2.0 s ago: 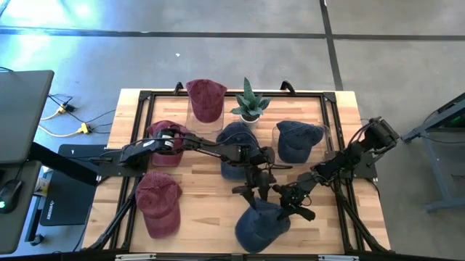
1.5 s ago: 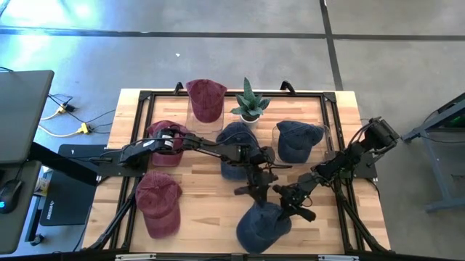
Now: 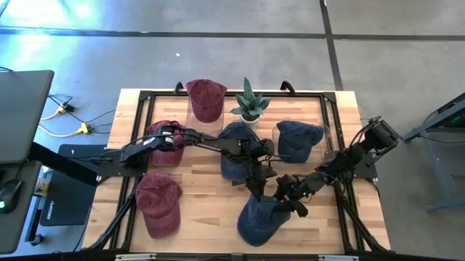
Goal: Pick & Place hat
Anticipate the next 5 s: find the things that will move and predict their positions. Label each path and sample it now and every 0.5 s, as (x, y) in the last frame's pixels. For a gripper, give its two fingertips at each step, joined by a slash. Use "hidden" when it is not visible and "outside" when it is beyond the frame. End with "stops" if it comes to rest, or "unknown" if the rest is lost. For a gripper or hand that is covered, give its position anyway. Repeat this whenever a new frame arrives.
navy blue baseball cap: (262, 220) (262, 219) (275, 202) (290, 179) (294, 153) (296, 139) (297, 141) (297, 140) stops
robot's left gripper: (261, 201)/(260, 202) (265, 190)/(261, 192) (248, 185)/(244, 187) (221, 180)/(217, 184) (212, 180)/(209, 184) (223, 184)/(220, 188) (224, 186)/(222, 190) (225, 185)/(223, 189) (228, 186)/(225, 190) stops
robot's right gripper: (271, 211)/(268, 205) (270, 214)/(267, 209) (279, 215)/(279, 215) (296, 182)/(296, 182) (306, 148)/(306, 147) (306, 137)/(306, 136) (302, 149)/(302, 148) (306, 144)/(306, 142) (298, 146)/(298, 140) (293, 155)/(293, 154) (292, 150)/(292, 143)

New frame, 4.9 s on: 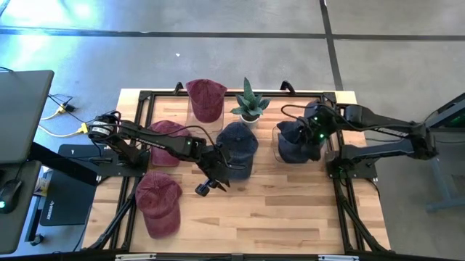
maroon baseball cap: (159, 204) (159, 204) (159, 204) (158, 205) (158, 207) (160, 213) (158, 213) (158, 213) (157, 212) (171, 191) (185, 170)
robot's left gripper: (229, 187)/(226, 191) (222, 175)/(221, 179) (194, 168)/(193, 172) (161, 174)/(162, 179) (139, 181)/(145, 192) (145, 198)/(150, 205) (147, 200)/(147, 201) (158, 190)/(160, 192) (153, 186)/(159, 195) (159, 171)/(159, 171) (196, 173)/(196, 173)
robot's right gripper: (291, 152)/(291, 146) (286, 140)/(287, 132) (247, 186)/(247, 179) (240, 203)/(239, 196) (235, 201)/(232, 194) (236, 204)/(233, 197) stops

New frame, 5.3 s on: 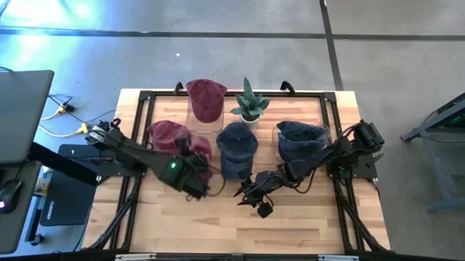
maroon baseball cap: (193, 157) (198, 164) (203, 171) (209, 178) (217, 181) (217, 181) (211, 177) (215, 178) (215, 180) stops
robot's left gripper: (195, 152)/(195, 152) (201, 157)/(201, 157) (214, 199)/(214, 201) (199, 187)/(200, 196) (230, 195)/(230, 195) (217, 191)/(217, 191) (206, 196)/(206, 197) (211, 189)/(211, 189) (203, 186)/(203, 186) (209, 199)/(209, 204) (210, 200)/(209, 213)
robot's right gripper: (238, 204)/(234, 198) (239, 204)/(236, 198) (240, 206)/(236, 199) (240, 206)/(237, 199) (243, 203)/(241, 195) (235, 190)/(238, 180) (234, 175)/(235, 174) (234, 179)/(235, 178) (235, 185)/(235, 185) stops

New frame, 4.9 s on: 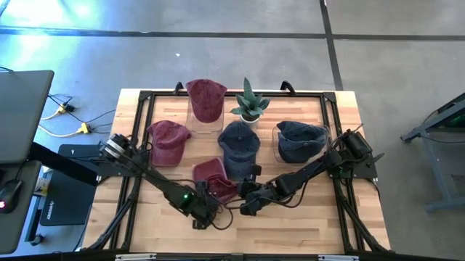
maroon baseball cap: (214, 183) (214, 185) (217, 186) (216, 188) (215, 190) (214, 191) (215, 193) (216, 197) (211, 207) (210, 204) (206, 204)
robot's left gripper: (210, 199)/(210, 212) (210, 203)/(210, 204) (209, 199)/(209, 199) (210, 199)/(210, 200) (211, 209)/(209, 214) (221, 202)/(220, 212) (220, 207)/(218, 213) (214, 205)/(214, 206) (208, 207)/(208, 208) (210, 196)/(210, 197) (200, 193)/(197, 199)
robot's right gripper: (235, 186)/(235, 185) (236, 192)/(236, 189) (234, 214)/(230, 203) (231, 207)/(229, 199) (229, 207)/(228, 206) (228, 206)/(228, 205) (230, 215)/(228, 210) (243, 212)/(241, 202) (247, 210)/(246, 200) (241, 210)/(239, 199) (230, 194)/(228, 181)

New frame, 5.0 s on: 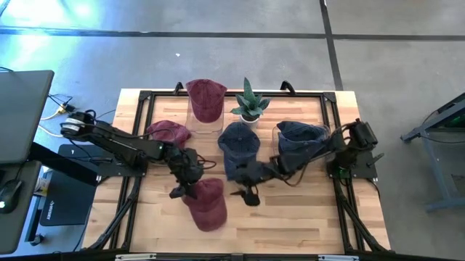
maroon baseball cap: (206, 204) (207, 204) (208, 204) (211, 210) (211, 213) (212, 214) (216, 219) (218, 221) (221, 223) stops
robot's left gripper: (200, 193)/(197, 199) (187, 182)/(185, 189) (203, 189)/(200, 194) (210, 199)/(207, 202) (212, 199)/(212, 200) (213, 199)/(211, 202) (203, 215)/(196, 219) (199, 223)/(197, 224) (208, 216)/(208, 216) (211, 214)/(211, 214) (212, 213)/(210, 215)
robot's right gripper: (230, 194)/(228, 181) (228, 195)/(225, 182) (231, 201)/(227, 188) (229, 195)/(226, 182) (230, 209)/(223, 199) (227, 206)/(227, 205) (234, 210)/(234, 210) (239, 215)/(239, 214) (237, 219)/(231, 211) (245, 228)/(234, 219) (238, 220)/(235, 217)

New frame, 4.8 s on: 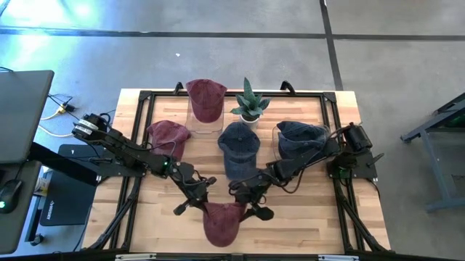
maroon baseball cap: (222, 223) (223, 222) (223, 219) (223, 219) (223, 218) (222, 218) (220, 202) (210, 159) (209, 129) (208, 98) (209, 100)
robot's left gripper: (211, 214)/(211, 215) (215, 203)/(208, 210) (219, 198)/(212, 208) (221, 195)/(214, 206) (228, 203)/(223, 213) (223, 213)/(221, 214) (214, 204)/(214, 204) (204, 158)/(204, 158) (207, 114)/(207, 114) (207, 95)/(207, 95) (210, 105)/(210, 105)
robot's right gripper: (240, 222)/(233, 215) (236, 217)/(235, 217) (233, 212)/(232, 211) (233, 211)/(233, 210) (232, 209)/(232, 208) (235, 207)/(233, 203) (249, 207)/(247, 200) stops

